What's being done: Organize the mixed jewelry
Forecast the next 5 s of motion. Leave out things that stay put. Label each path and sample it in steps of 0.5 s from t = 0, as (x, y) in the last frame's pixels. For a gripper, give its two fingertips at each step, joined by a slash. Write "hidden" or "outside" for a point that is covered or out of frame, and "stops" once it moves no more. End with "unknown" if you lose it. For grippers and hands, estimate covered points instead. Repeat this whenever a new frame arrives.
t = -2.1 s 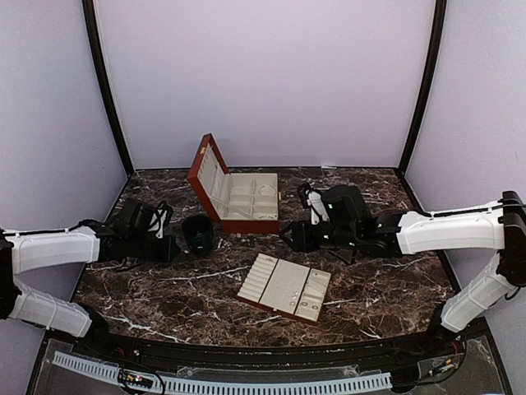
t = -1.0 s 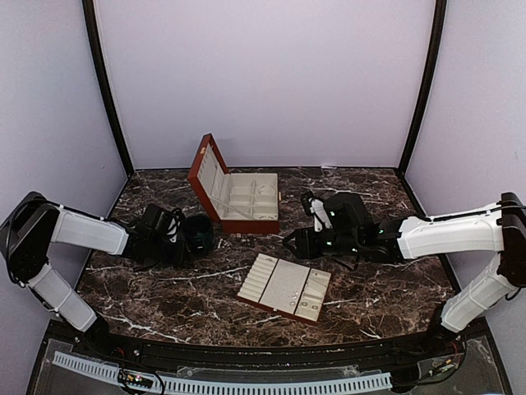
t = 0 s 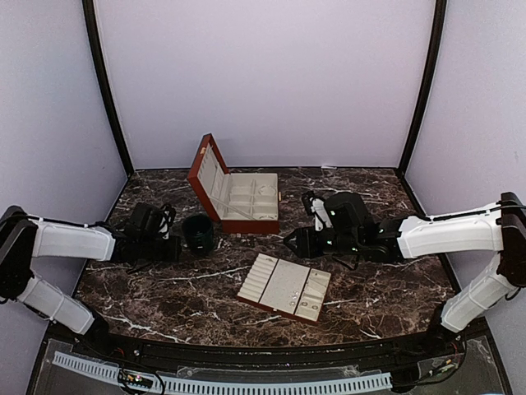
small earring: hidden hidden hidden hidden hidden (183, 242) hidden (185, 243) (185, 243) (187, 248) (190, 253)
robot's left gripper: (179, 249)/(180, 249) (173, 251)/(179, 251) (180, 249)/(186, 250) (183, 245)/(186, 245) (182, 244)/(183, 245) (171, 235)/(173, 235) (176, 242)/(183, 240) (181, 238)/(186, 237) (184, 239)/(186, 238) (184, 241)/(184, 241) (187, 246)/(187, 246)

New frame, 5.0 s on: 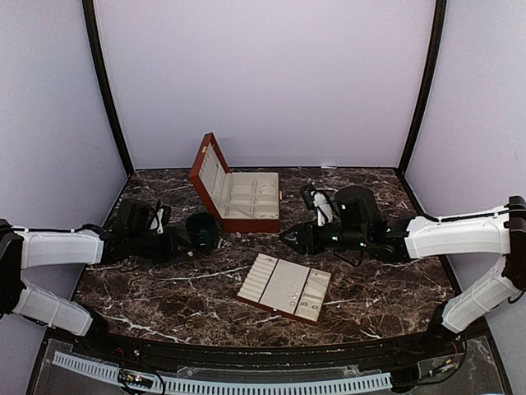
small earring: (190, 253) (213, 256) (220, 256) (221, 256) (222, 257) (222, 257) hidden hidden hidden hidden hidden
robot's left gripper: (191, 247)/(192, 247) (214, 249)/(214, 249) (221, 250)/(222, 250) (222, 250)/(223, 249) (223, 249)/(223, 249) (223, 249)/(223, 249) (211, 239)/(222, 233) (191, 207)/(203, 203) (182, 188)/(196, 188) (172, 193)/(188, 197) (170, 193)/(187, 198)
robot's right gripper: (280, 237)/(294, 233) (242, 255)/(255, 249) (227, 264)/(239, 258) (219, 261)/(229, 257) (218, 259)/(225, 256) (220, 258)/(223, 256) (235, 253)/(238, 251) (270, 270)/(273, 269) (290, 292)/(293, 291) (295, 304)/(299, 304) (291, 307)/(295, 307)

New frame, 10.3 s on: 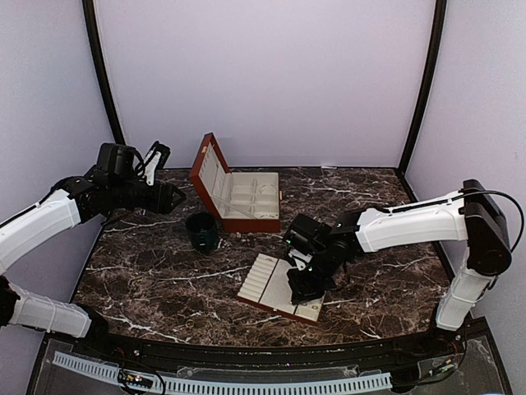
robot's left gripper: (168, 191)/(184, 196) (168, 192)/(185, 197) (209, 210)/(224, 219) (276, 275)/(290, 283) (284, 295)/(294, 301) (284, 300)/(293, 305) (287, 301)/(292, 304) (291, 299)/(291, 300) (287, 289)/(293, 291) (286, 299)/(292, 302) (286, 302)/(291, 304)
robot's right gripper: (294, 302)/(297, 302) (294, 301)/(295, 300) (298, 270)/(309, 269) (318, 235)/(336, 236) (322, 239)/(338, 240) (322, 239)/(338, 241) (321, 239)/(337, 240) (322, 238)/(338, 240) stops

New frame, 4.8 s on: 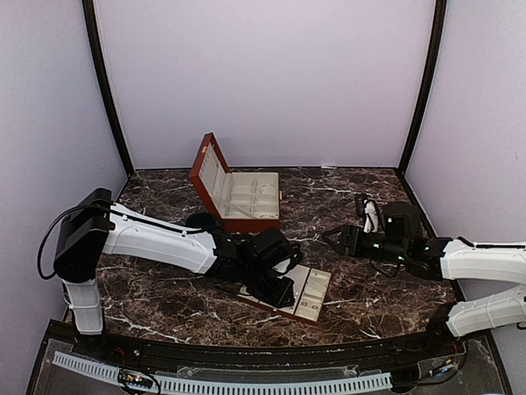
small earring: hidden hidden (291, 280) (292, 226) (294, 218) (294, 220) (294, 220) (293, 220) (293, 230) (296, 238) (297, 242)
robot's left gripper: (287, 301)/(293, 303) (289, 304)/(289, 304) (287, 280)/(287, 280) (287, 224)/(287, 225) (290, 218)/(291, 219) (292, 220)/(292, 221) (292, 220)/(292, 221) (291, 221)/(292, 222) (280, 229)/(287, 235) (270, 231)/(277, 236) (287, 243)/(295, 244)
robot's right gripper: (323, 235)/(340, 238) (323, 236)/(339, 238) (320, 229)/(335, 232) (304, 223)/(307, 230) (295, 222)/(294, 227) (294, 218)/(294, 221) (294, 218)/(293, 219) (294, 218)/(293, 220) (294, 225)/(295, 225) (298, 234)/(298, 234) (297, 240)/(298, 240)

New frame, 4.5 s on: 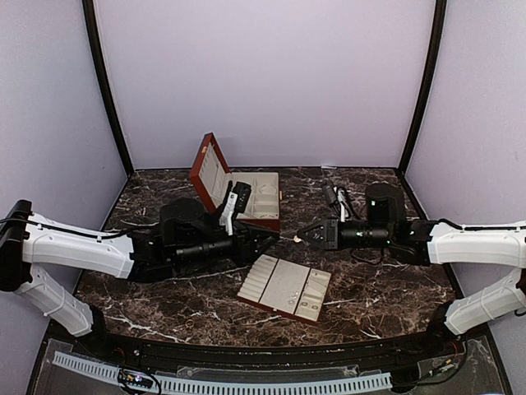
small earring: (297, 239) (297, 243) (297, 247) (296, 250) (293, 246) (285, 236) (282, 219) (285, 217) (288, 222) hidden hidden
robot's left gripper: (271, 231)/(278, 236) (287, 244)/(294, 244) (291, 248)/(296, 248) (291, 249)/(293, 248) (292, 249)/(292, 249) (282, 242)/(282, 242) (277, 215)/(278, 215) (281, 218)/(282, 219) stops
robot's right gripper: (298, 234)/(299, 234) (298, 240)/(298, 240) (296, 241)/(296, 241) (295, 245)/(296, 245) (295, 245)/(298, 244) (287, 231)/(303, 232) (289, 213)/(295, 221) (285, 210)/(290, 216) (283, 212)/(286, 216) stops

